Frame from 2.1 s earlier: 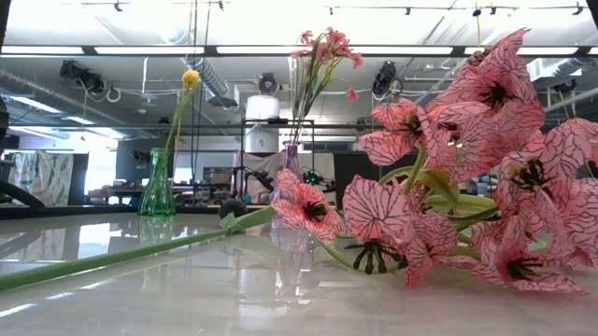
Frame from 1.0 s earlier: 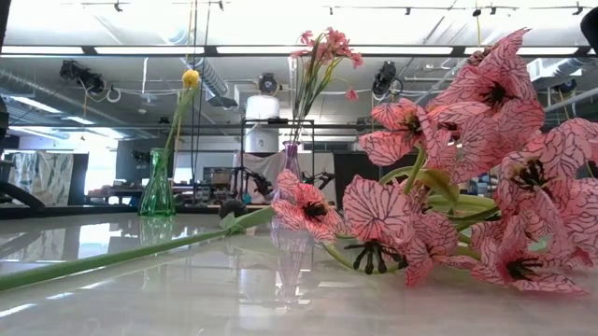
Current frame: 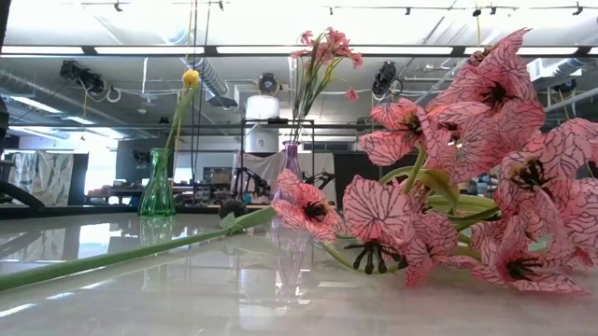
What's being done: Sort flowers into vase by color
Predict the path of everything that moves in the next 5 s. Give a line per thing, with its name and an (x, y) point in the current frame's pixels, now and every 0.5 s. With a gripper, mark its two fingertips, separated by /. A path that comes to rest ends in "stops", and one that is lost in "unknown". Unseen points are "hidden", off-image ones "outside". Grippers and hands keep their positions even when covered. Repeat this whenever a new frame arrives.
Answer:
robot's right gripper: outside outside outside outside outside outside outside outside outside (426, 13)/(438, 28) (433, 62)/(445, 80)

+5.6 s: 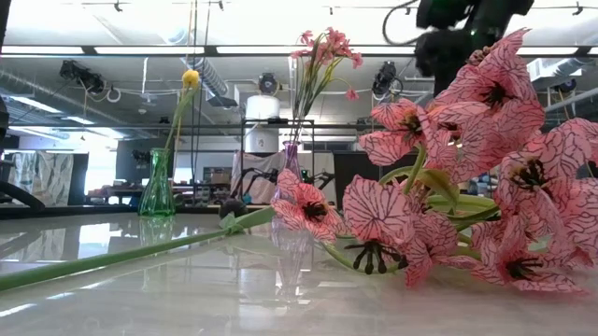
robot's right gripper: (435, 115)/(447, 130) (440, 146)/(451, 157) (443, 173)/(454, 179) (457, 198)/(467, 201) (472, 215)/(483, 216) (466, 215)/(475, 216) (465, 215)/(474, 216) (467, 223)/(477, 224) (470, 225)/(477, 225) (478, 221)/(480, 221) (489, 198)/(491, 199)

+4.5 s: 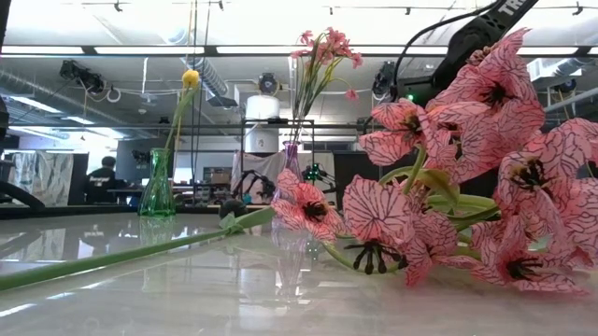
yellow flower with green leaves: hidden hidden (550, 169) (566, 126) (531, 79) (462, 28) (424, 12) (414, 9) (407, 6) (372, 11) (353, 16)
robot's right gripper: (478, 221)/(480, 221) (489, 198)/(491, 199) (537, 165)/(539, 167) (553, 126)/(555, 131) (496, 91)/(498, 97) (418, 28)/(419, 35) (402, 3)/(402, 9) outside/(400, 5) outside/(402, 0) outside outside

